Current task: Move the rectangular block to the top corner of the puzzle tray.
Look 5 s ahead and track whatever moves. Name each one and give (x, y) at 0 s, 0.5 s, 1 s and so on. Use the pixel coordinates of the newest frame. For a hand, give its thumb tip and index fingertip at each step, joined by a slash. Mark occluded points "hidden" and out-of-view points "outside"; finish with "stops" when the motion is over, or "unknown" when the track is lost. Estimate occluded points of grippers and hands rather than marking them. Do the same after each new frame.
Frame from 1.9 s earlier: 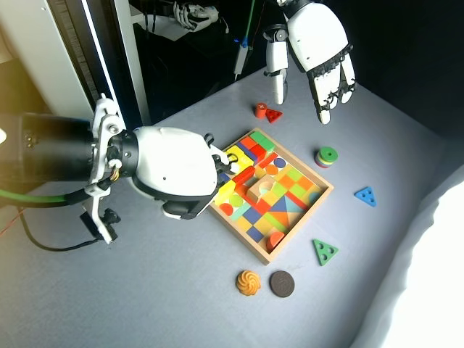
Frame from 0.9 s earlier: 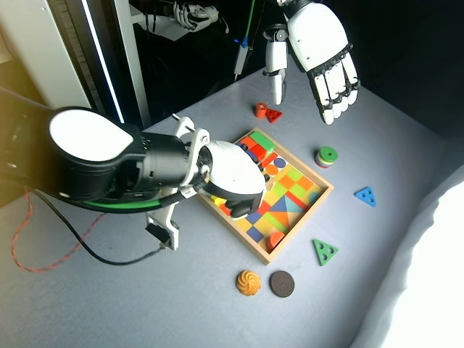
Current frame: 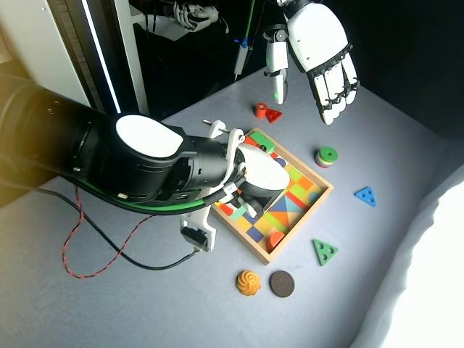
left robot hand: (254, 182)/(267, 194) (254, 182)/(268, 193) (255, 183)/(268, 194) (255, 183)/(268, 194) (255, 183)/(267, 194) (255, 182)/(268, 194) (259, 177)/(272, 188) (254, 180)/(268, 191) (254, 181)/(267, 192) (246, 189)/(259, 202) (240, 196)/(252, 209)

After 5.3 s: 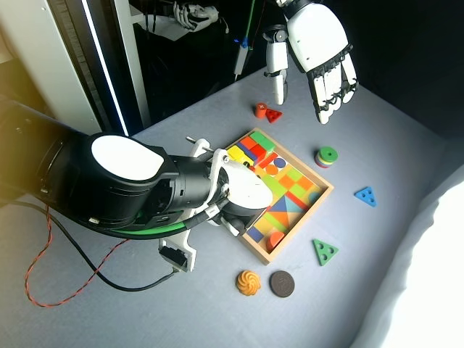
left robot hand: (236, 200)/(248, 214) (239, 203)/(250, 217) (245, 204)/(257, 218) (253, 216)/(265, 230) (261, 225)/(274, 240) (263, 231)/(276, 246) (262, 238)/(275, 253) (260, 241)/(273, 257) (262, 240)/(275, 255) (285, 229)/(299, 243) (312, 222)/(328, 238)

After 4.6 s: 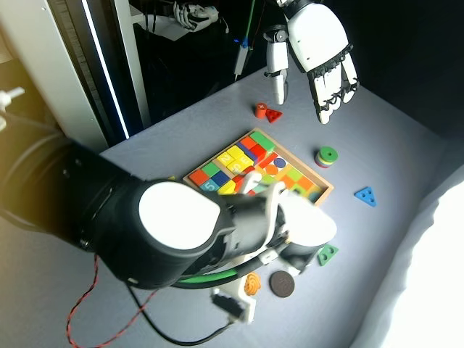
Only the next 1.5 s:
left robot hand: (291, 226)/(305, 241) (318, 221)/(334, 237) (296, 214)/(311, 231) (279, 208)/(294, 226)

